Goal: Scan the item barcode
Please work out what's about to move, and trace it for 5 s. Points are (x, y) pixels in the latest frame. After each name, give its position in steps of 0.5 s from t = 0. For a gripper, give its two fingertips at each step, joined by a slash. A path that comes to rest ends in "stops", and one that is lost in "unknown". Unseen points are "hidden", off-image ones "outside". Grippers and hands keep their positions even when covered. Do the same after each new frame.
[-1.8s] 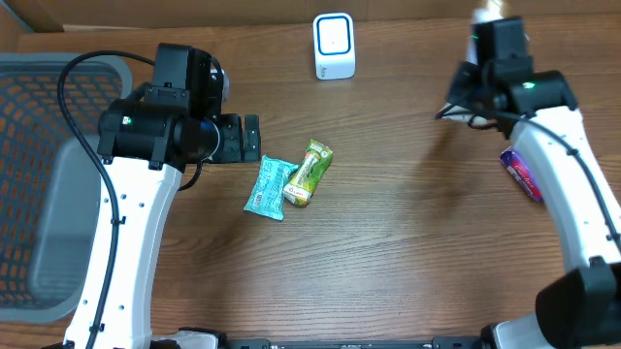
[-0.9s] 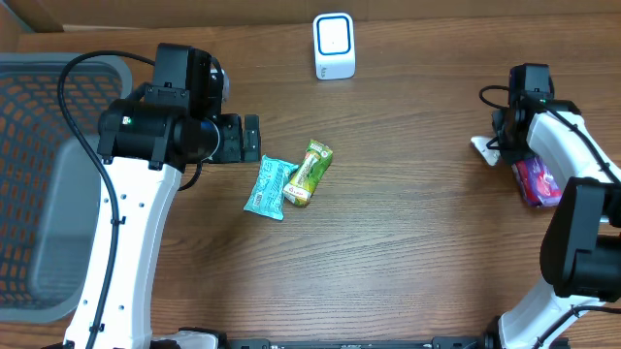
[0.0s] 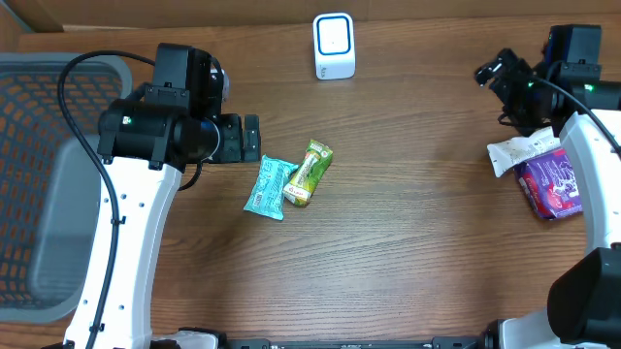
green snack pouch: (309, 173) (309, 173) (309, 173) (318, 176) (331, 174) (334, 174) (334, 175) (337, 176) (342, 176) (349, 121) (348, 94)
robot's right gripper: (471, 75)/(501, 111) (357, 129)/(392, 151) (295, 154)/(332, 165) (301, 177)/(333, 185) (335, 165)/(369, 165) (325, 186)/(353, 165) (328, 197)/(347, 180) (339, 190)/(349, 183) (343, 188)/(348, 186) (349, 137)/(352, 137) (346, 112)/(348, 111)

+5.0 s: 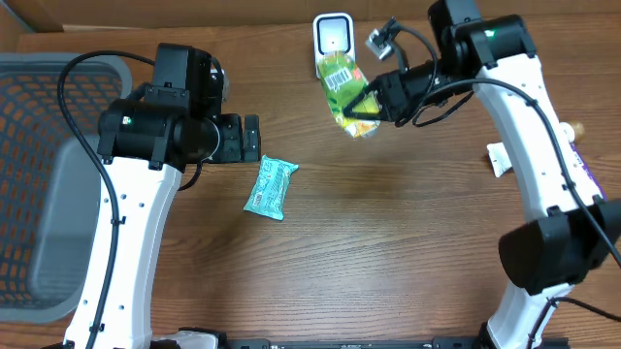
green snack pouch: (348, 94) (354, 66) hidden (363, 10) (357, 15) (351, 18) (348, 18) (342, 34) (335, 54) (396, 80) (473, 106)
robot's right gripper: (346, 112)/(348, 111) (348, 90)/(351, 89) (368, 30)/(375, 29) (366, 6)/(372, 2) (366, 27)/(370, 23) (363, 30)/(367, 26) (361, 28)/(364, 24) (364, 39)/(367, 34) (336, 61)/(341, 58) (401, 92)/(407, 94) (481, 111)/(484, 116)

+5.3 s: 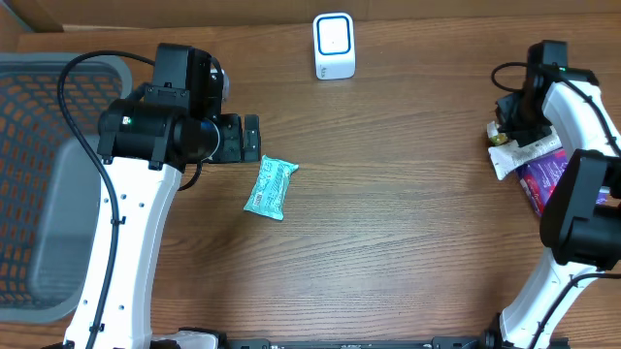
teal packet: (271, 187) (271, 187) (271, 187) (271, 187) (271, 187) (271, 187) (271, 188) (325, 166) (357, 157) (343, 170) (343, 170)
robot's right gripper: (506, 128)/(508, 134) (512, 122)/(536, 158) (508, 63)/(542, 101) (333, 112)/(371, 127) (272, 148)/(307, 148) (269, 169)/(295, 156) (282, 173)/(283, 173) (350, 154)/(351, 154) (368, 156)/(375, 160) (352, 156)/(390, 154) (351, 147)/(375, 130)

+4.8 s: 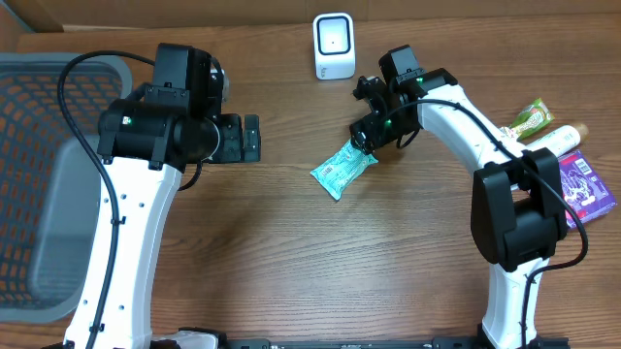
teal packet: (343, 170) (343, 170) (343, 169) (346, 164) (360, 147) (383, 109) (395, 92) hidden hidden hidden (345, 5)
robot's right gripper: (353, 146)/(381, 129) (348, 158)/(368, 145) (347, 159)/(362, 150) (352, 159)/(353, 159) (360, 155)/(360, 155) (405, 90)/(405, 90) (418, 84)/(418, 84) (415, 68)/(415, 68) outside outside (337, 6)/(337, 6)

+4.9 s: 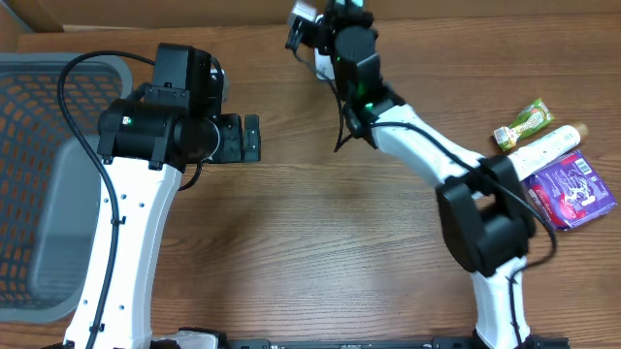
teal packet: (347, 2) (337, 19) (339, 16) (340, 13) (342, 9) (339, 22) (333, 24) hidden (382, 153) (468, 146) (521, 144)
robot's right gripper: outside (335, 16)/(335, 16) (339, 12)/(339, 12) (340, 8)/(340, 8) (339, 9)/(339, 9) (339, 21)/(339, 21) (332, 21)/(332, 21) (362, 45)/(362, 45) (398, 135)/(398, 135) (536, 122)/(538, 123) (547, 110)/(579, 133)

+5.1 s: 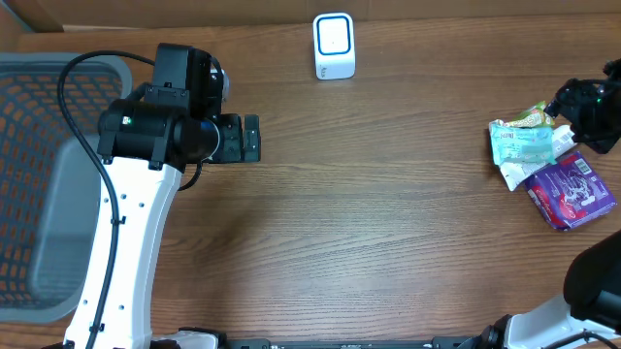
robot's left gripper: (198, 146)/(254, 142) (198, 146)/(254, 142) (198, 146)/(254, 142) (198, 146)/(254, 142) (198, 146)/(254, 143) (198, 146)/(254, 143) (198, 146)/(254, 143) (198, 148)/(253, 145) (172, 119)/(232, 116) (179, 179)/(233, 181) (190, 205)/(241, 209)
robot's right gripper: (543, 109)/(574, 133) (515, 114)/(562, 138) (526, 150)/(582, 171) (492, 118)/(555, 116) (465, 187)/(519, 181) (456, 198)/(507, 194) stops

